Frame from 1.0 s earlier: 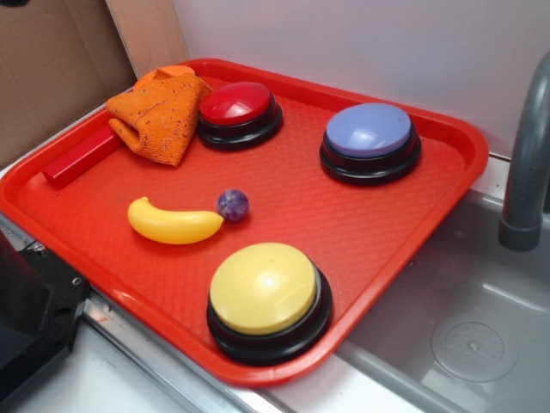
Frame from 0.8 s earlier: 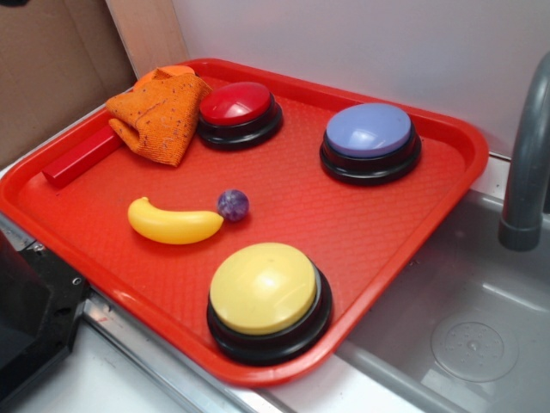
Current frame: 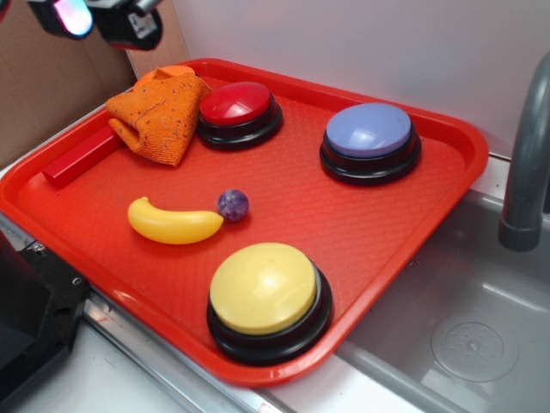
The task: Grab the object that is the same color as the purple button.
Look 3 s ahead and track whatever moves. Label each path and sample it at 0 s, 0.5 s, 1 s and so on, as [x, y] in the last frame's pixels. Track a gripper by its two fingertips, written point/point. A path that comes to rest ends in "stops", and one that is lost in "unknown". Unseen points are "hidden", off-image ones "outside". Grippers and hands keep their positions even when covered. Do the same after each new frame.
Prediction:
purple marbled ball: [233, 206] [233, 206] [233, 206] [232, 206] [225, 176] [211, 102] [202, 58]
robot's right gripper: [93, 39]/[146, 45] [179, 117]/[228, 135] [213, 162]/[257, 187] [221, 193]/[264, 224] [225, 204]/[256, 225] [219, 139]/[251, 154] [170, 30]/[208, 32]

